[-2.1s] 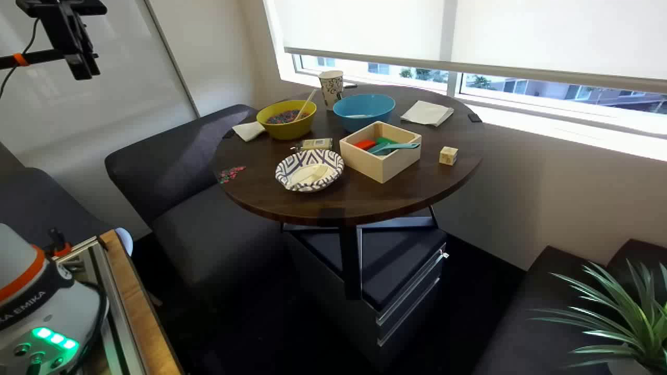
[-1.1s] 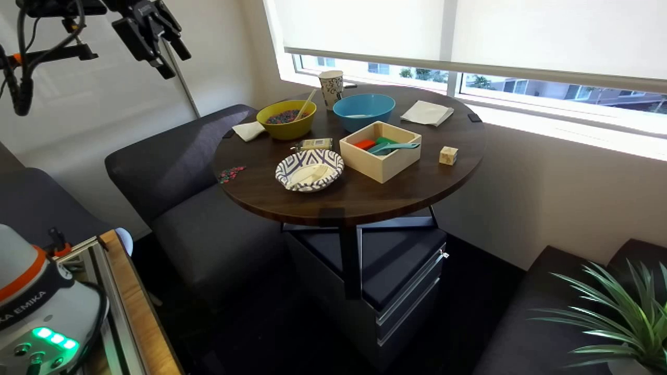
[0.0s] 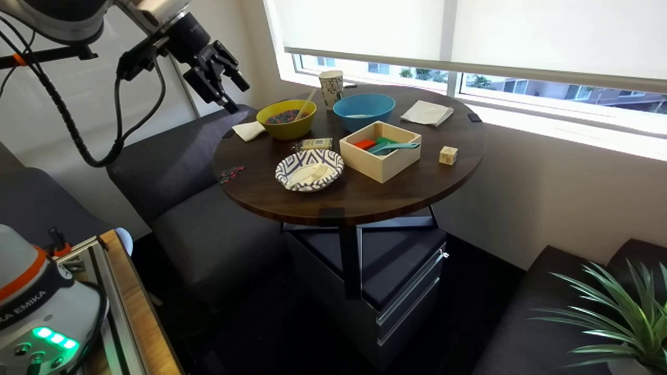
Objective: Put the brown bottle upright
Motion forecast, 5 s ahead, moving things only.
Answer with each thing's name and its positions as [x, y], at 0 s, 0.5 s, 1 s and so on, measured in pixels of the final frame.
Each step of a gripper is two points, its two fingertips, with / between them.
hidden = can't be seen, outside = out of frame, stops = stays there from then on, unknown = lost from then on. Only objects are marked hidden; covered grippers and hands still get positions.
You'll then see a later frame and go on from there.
gripper: [236, 110]/[245, 90] [243, 123]/[255, 105] [258, 137]/[267, 121] [275, 147]/[283, 131] [286, 157]/[293, 140] [296, 155]/[302, 138] [298, 155]/[303, 139] [295, 158]/[298, 139] [285, 157]/[287, 137] stops

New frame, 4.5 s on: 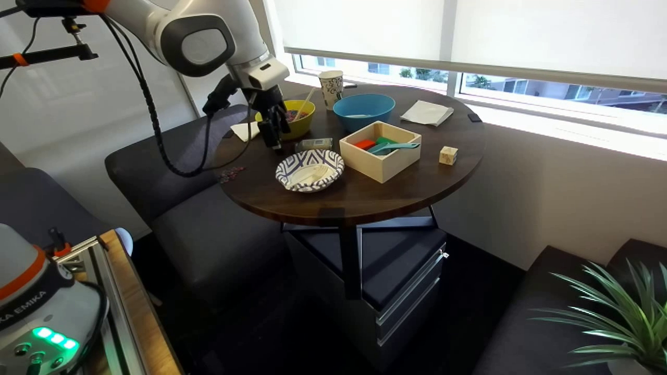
brown bottle: [314, 145] [314, 145] [314, 145] [314, 145] [314, 145] [314, 145] [314, 145] [309, 143] [304, 141] [292, 132] [283, 123]
gripper: [282, 154]/[286, 134] [281, 157]/[287, 138] [284, 157]/[289, 138] [289, 162]/[294, 142] [289, 162]/[293, 143] [293, 160]/[298, 143] [293, 163]/[297, 149] [295, 159]/[297, 151] [290, 155]/[292, 146] [274, 132]/[274, 123] [270, 118]/[270, 109]

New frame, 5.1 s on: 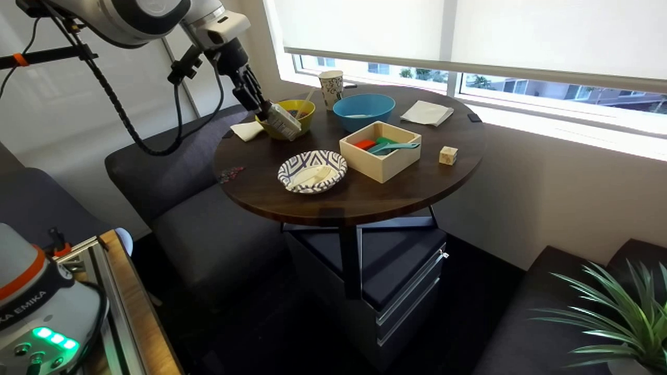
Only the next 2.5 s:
brown bottle: [280, 121] [274, 117] [277, 112] [279, 121] [271, 138] [274, 139]
gripper: [264, 119]/[264, 110] [246, 110]/[246, 101] [263, 105]/[267, 94] [262, 115]/[267, 103] [254, 130]/[260, 120] [263, 133]/[270, 124]

